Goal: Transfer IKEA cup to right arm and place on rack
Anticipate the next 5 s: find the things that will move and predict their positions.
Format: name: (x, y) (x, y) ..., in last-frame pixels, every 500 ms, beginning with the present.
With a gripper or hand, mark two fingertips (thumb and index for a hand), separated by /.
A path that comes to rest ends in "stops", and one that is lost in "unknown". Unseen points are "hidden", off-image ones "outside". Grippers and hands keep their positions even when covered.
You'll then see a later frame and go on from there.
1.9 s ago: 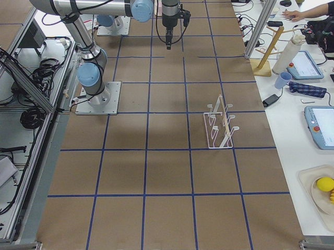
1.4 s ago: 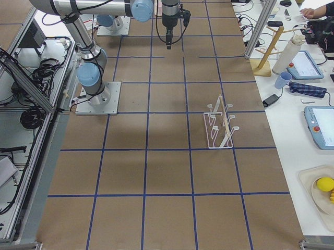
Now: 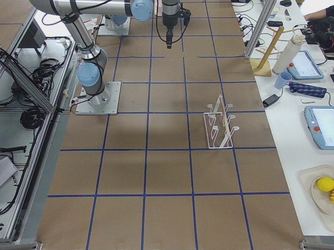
robot's left gripper: outside outside/(163, 1) outside/(162, 4) (166, 2)/(161, 5) (165, 3)/(160, 6) (164, 5)/(161, 7) (162, 6)/(162, 6) (162, 3)/(162, 3) outside outside outside
robot's right gripper: (171, 38)/(169, 49) (171, 38)/(169, 49) (171, 38)/(169, 49) (170, 38)/(169, 48) (169, 37)/(168, 48) (169, 37)/(168, 48) (169, 37)/(167, 47) (166, 35)/(164, 46) (167, 26)/(165, 38) outside/(167, 15) outside

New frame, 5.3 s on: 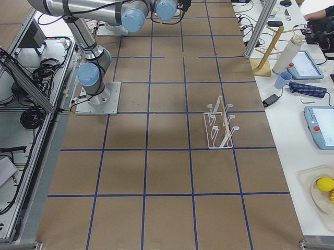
robot's right gripper: outside outside outside outside outside outside outside outside outside outside/(177, 11) (174, 19)/(172, 31)

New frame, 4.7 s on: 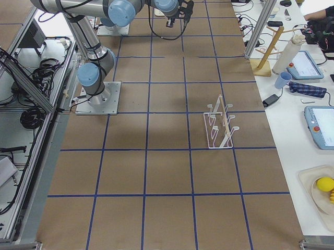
pale pink cup: hidden (172, 40) (186, 54) (200, 70) (205, 85) (209, 97) (210, 101) (210, 104) (209, 106) (209, 109) (209, 111)
person's hand: outside outside outside outside outside (295, 19)/(290, 16) (297, 19)/(291, 16) (298, 19)/(292, 16) (298, 19)/(292, 16) (302, 18)/(297, 14) (305, 17)/(302, 12)
robot's left gripper: outside outside/(174, 1) outside outside stops
robot's right gripper: (177, 8)/(174, 21) (173, 29)/(173, 40) (185, 46)/(187, 56) (201, 64)/(203, 73) (207, 83)/(209, 92) (210, 90)/(212, 99) (210, 94)/(212, 103) (210, 97)/(212, 106) (210, 99)/(211, 109) (209, 102)/(211, 111) (211, 105)/(212, 114)

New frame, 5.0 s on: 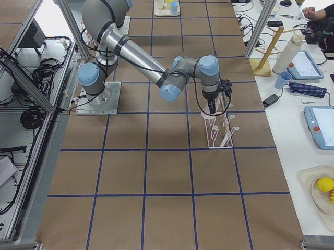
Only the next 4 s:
robot's right gripper: (211, 105)/(212, 114) (210, 103)/(211, 115) (207, 95)/(208, 109) (193, 74)/(193, 88) (179, 49)/(177, 62) (171, 35)/(169, 47) (169, 34)/(168, 45) stops

